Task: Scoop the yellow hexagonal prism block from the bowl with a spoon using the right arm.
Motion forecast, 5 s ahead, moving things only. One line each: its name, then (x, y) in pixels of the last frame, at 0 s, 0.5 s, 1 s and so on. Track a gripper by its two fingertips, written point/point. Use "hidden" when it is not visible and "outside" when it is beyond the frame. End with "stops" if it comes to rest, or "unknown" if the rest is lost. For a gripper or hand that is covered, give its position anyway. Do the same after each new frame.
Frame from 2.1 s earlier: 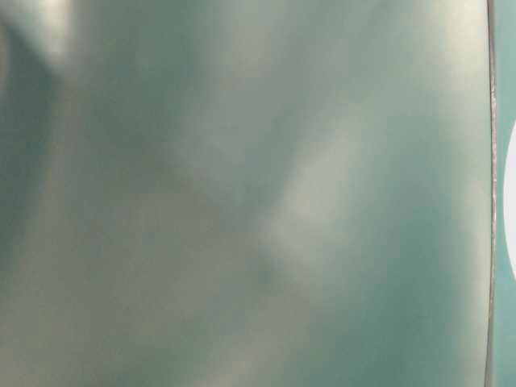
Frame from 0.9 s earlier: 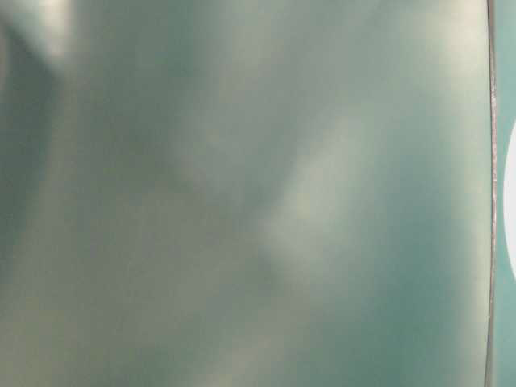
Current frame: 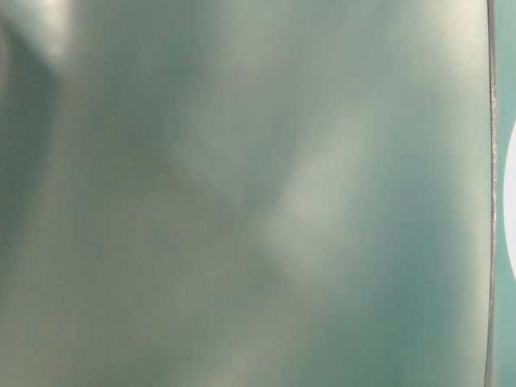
red plastic spoon: hidden hidden hidden hidden hidden hidden hidden (478, 79) (501, 84) (508, 87) hidden
robot's right gripper: outside outside outside outside outside outside outside/(412, 15) (443, 48)/(440, 58) (502, 77)/(493, 87) outside/(510, 100) outside

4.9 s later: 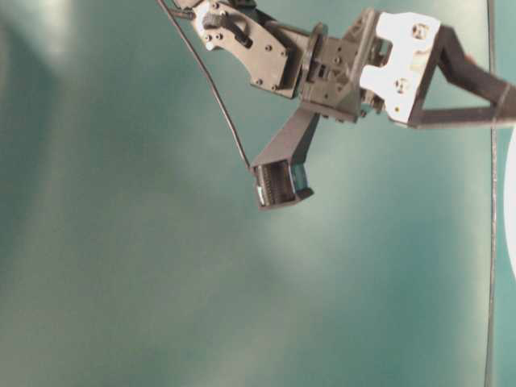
red plastic spoon: hidden hidden hidden (509, 188) (505, 196) (497, 208) (493, 212) (450, 199) (372, 178) (323, 165) (320, 163)
robot's right gripper: outside outside/(508, 170) (506, 192)/(496, 185) (501, 198)/(492, 190) (493, 209)/(485, 200) (487, 213)/(479, 204) (463, 214)/(458, 205) (446, 211)/(442, 202) (327, 161)/(330, 161) (291, 104)/(298, 112) (290, 104)/(297, 112)

